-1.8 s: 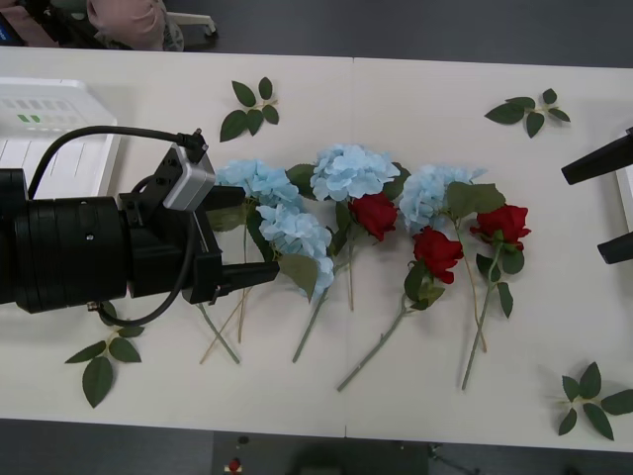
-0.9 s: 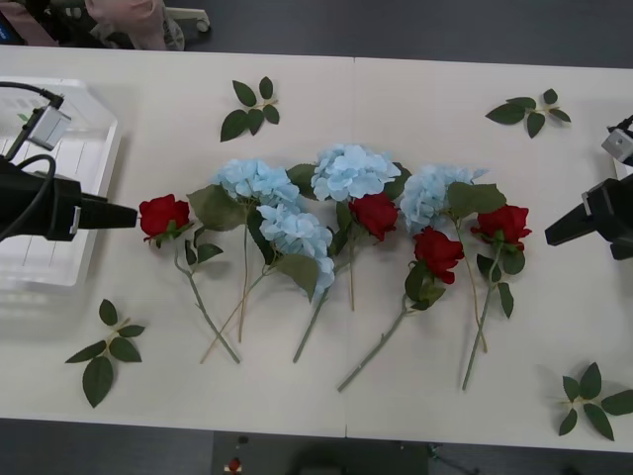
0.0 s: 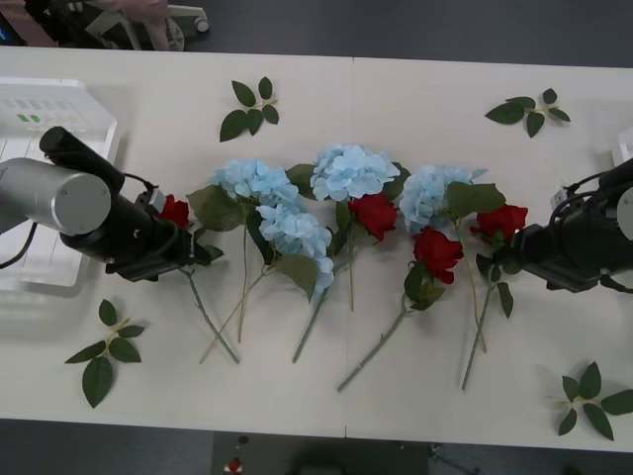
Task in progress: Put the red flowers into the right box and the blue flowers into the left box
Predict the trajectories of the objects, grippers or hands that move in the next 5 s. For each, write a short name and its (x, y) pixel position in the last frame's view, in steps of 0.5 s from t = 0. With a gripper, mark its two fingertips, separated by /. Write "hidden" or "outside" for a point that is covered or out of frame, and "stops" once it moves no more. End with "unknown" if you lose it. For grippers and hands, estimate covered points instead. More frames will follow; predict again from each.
red rose: (185, 253) (181, 256) (215, 214) (323, 86) (453, 30) (470, 28) stops
red rose: (497, 263) (497, 263) (516, 239) (573, 167) hidden hidden hidden hidden hidden hidden hidden
robot's left gripper: (207, 261)/(161, 275) (197, 266)/(174, 271) (183, 251)/(182, 251) (274, 38)/(273, 38) (454, 14)/(453, 14) (469, 13)/(468, 13) stops
robot's right gripper: (495, 260)/(545, 283) (473, 263)/(507, 283) (489, 265)/(489, 265) (511, 209)/(511, 209) outside outside outside (580, 143)/(607, 131) (534, 164)/(552, 142) (427, 133)/(453, 111) (402, 113)/(411, 105)

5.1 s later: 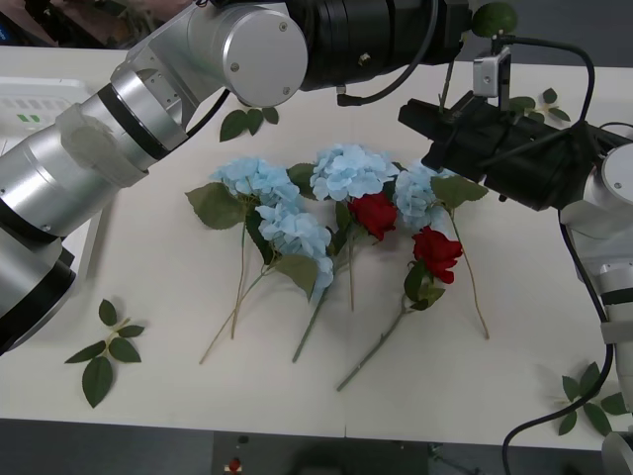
blue hydrangea: (244, 204) (244, 204) (244, 204) (244, 204) (244, 204) (247, 205) (251, 207) (230, 168) (162, 84) (203, 107) (240, 158)
blue hydrangea: (286, 257) (286, 257) (286, 257) (286, 257) (286, 257) (285, 260) (276, 261) (238, 233) (133, 178) (181, 187) (213, 213)
robot's left gripper: (468, 13)/(468, 13) (492, 12)/(446, 13) (448, 22)/(392, 34) (187, 166)/(152, 172) (223, 225)/(183, 219) (270, 236)/(231, 220) (251, 233)/(245, 229) (240, 187)/(239, 187) (111, 109)/(111, 109) (142, 113)/(142, 112) (212, 144)/(199, 133)
robot's right gripper: (402, 108)/(406, 105) (398, 108)/(398, 107) (478, 129)/(479, 129) outside outside outside outside (552, 237)/(600, 241) (457, 224)/(500, 231) (434, 221)/(476, 228) (435, 222)/(455, 226)

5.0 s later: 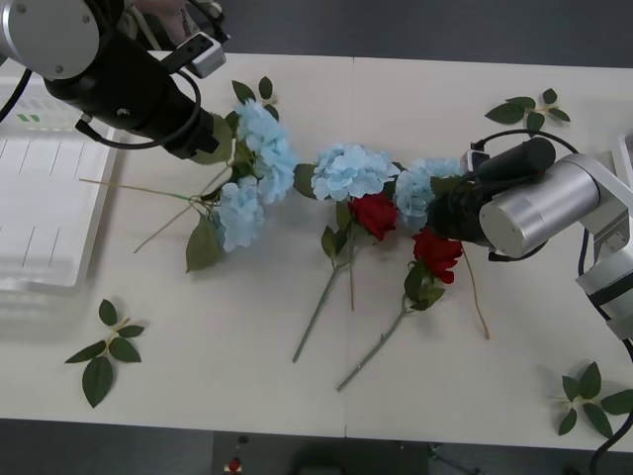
blue hydrangea: (240, 158) (237, 156) (237, 156) (238, 157) (239, 158) (238, 155) (226, 124) (141, 91) (39, 143) (42, 195) (42, 195)
blue hydrangea: (213, 213) (208, 199) (208, 199) (210, 206) (213, 213) (211, 208) (210, 203) stops
blue hydrangea: (440, 206) (445, 206) (459, 155) (417, 103) (376, 51) (363, 53) (354, 58) (350, 64) (346, 62) (342, 57) (340, 52)
robot's left gripper: (212, 144)/(199, 133) (210, 130)/(171, 118) (176, 130)/(136, 100) (217, 159)/(192, 112) (224, 179)/(205, 134) (210, 163)/(208, 157) (208, 149)/(208, 149) (78, 77)/(78, 77) outside outside (76, 113)/(59, 95)
robot's right gripper: (435, 222)/(455, 226) (454, 224)/(455, 224) (459, 178)/(460, 178) (449, 78)/(450, 78) (366, 74)/(366, 74) (358, 78)/(358, 78) (343, 84)/(344, 84) (342, 93)/(342, 93) (340, 90)/(340, 90) (337, 85)/(337, 85) (339, 82)/(340, 81)

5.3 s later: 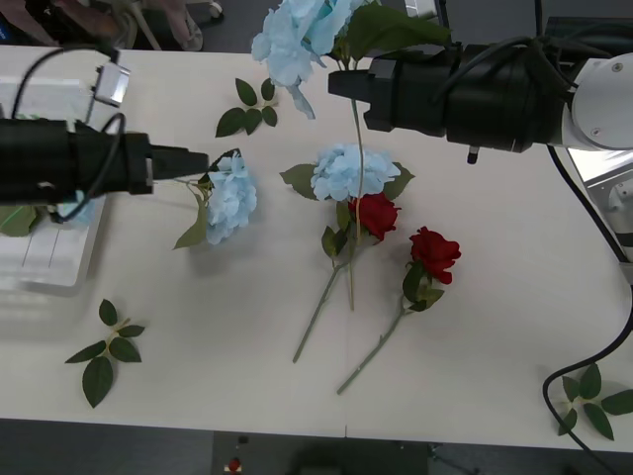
red rose: (416, 286) (416, 286) (416, 286) (416, 286) (416, 286) (416, 286) (416, 286) (416, 286) (416, 286) (419, 288) (451, 269)
blue hydrangea: (211, 198) (211, 198) (211, 198) (211, 198) (211, 198) (211, 198) (211, 198) (211, 198) (211, 198) (211, 198) (198, 179)
blue hydrangea: (336, 49) (327, 48) (321, 48) (297, 40) (139, 35) (23, 105) (8, 156) (18, 130) (22, 136) stops
robot's left gripper: (212, 166)/(195, 159) (356, 187)/(328, 173) (372, 167)/(366, 164) (362, 162)/(361, 162) (215, 115)/(215, 115) (10, 101)/(10, 101) (4, 141)/(4, 141) (12, 124)/outside (62, 109)/(24, 104) (144, 199)/(128, 149) (186, 192)/(177, 153)
robot's right gripper: (330, 77)/(331, 77) (321, 77)/(321, 76) (315, 74)/(316, 74) (311, 77)/(326, 73) (341, 131)/(368, 137) (413, 250)/(453, 264) (414, 287)/(453, 304) (413, 273)/(449, 292) (421, 290)/(458, 307) (429, 288)/(440, 294) (438, 277)/(438, 277)

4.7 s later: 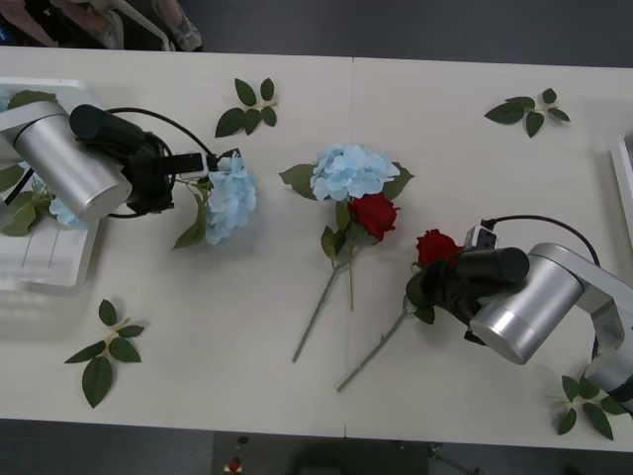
red rose: (420, 288) (471, 256) (521, 225) (561, 200) (560, 200) (559, 200) (561, 198) (564, 200) (568, 193) (562, 183) (451, 178)
red rose: (349, 246) (349, 246) (349, 246) (349, 246) (349, 246) (349, 246) (349, 246) (349, 246) (349, 246) (349, 246) (321, 217)
blue hydrangea: (211, 198) (189, 167) (168, 136) (151, 111) hidden (10, 180) (14, 182) stops
blue hydrangea: (350, 189) (350, 189) (350, 189) (350, 189) (350, 189) (350, 189) (350, 189) (350, 189) (350, 189) (350, 189) (365, 187)
robot's left gripper: (170, 201)/(160, 150) (191, 199)/(186, 171) (189, 187)/(188, 187) (75, 111)/(74, 111) outside outside outside (119, 123)/(74, 124) (293, 207)/(257, 174) (363, 247)/(327, 213) (363, 265)/(348, 246)
robot's right gripper: (436, 289)/(436, 290) (456, 242)/(456, 242) (597, 166)/(598, 166) (553, 182)/(594, 187) (518, 188)/(551, 210) (516, 186)/(538, 216) (534, 179)/(560, 206) (532, 195)/(562, 215) (555, 202)/(557, 204) (554, 193)/(554, 194) outside

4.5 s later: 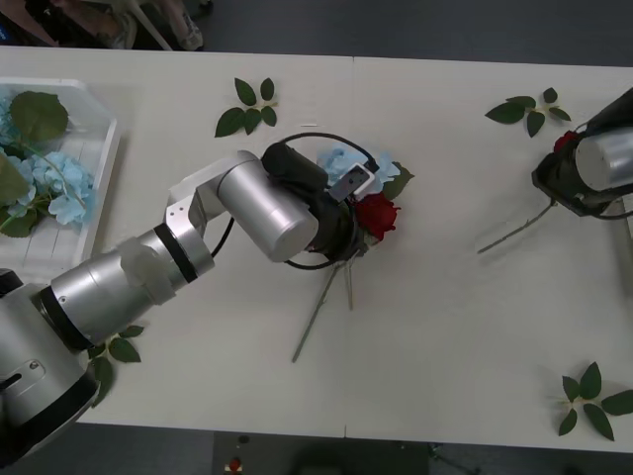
red rose: (562, 183) (451, 178) (341, 173) (301, 149) (368, 97) (425, 55) (443, 57) (443, 57) (451, 59) (493, 65) (534, 72)
red rose: (349, 246) (321, 217) (292, 188) (301, 149) (368, 97) (425, 55) (443, 57) (443, 57) (451, 59) (493, 65) (534, 72)
blue hydrangea: (350, 189) (365, 187) (379, 186) (388, 185) stops
robot's left gripper: (363, 247)/(327, 213) (363, 265)/(348, 246) (352, 228)/(352, 228) (181, 110)/(181, 110) (333, 21)/(333, 21) (449, 35)/(448, 35) (454, 36)/(454, 36) (454, 36)/(454, 36) (454, 36)/(454, 36) (459, 35)/(449, 36) (487, 33)/(426, 38)
robot's right gripper: (554, 193)/(554, 194) outside outside outside outside (615, 147)/outside (520, 182)/(532, 160) (439, 168)/(455, 143) (363, 159)/(378, 141) (369, 152)/(369, 151) (379, 149)/(379, 149)

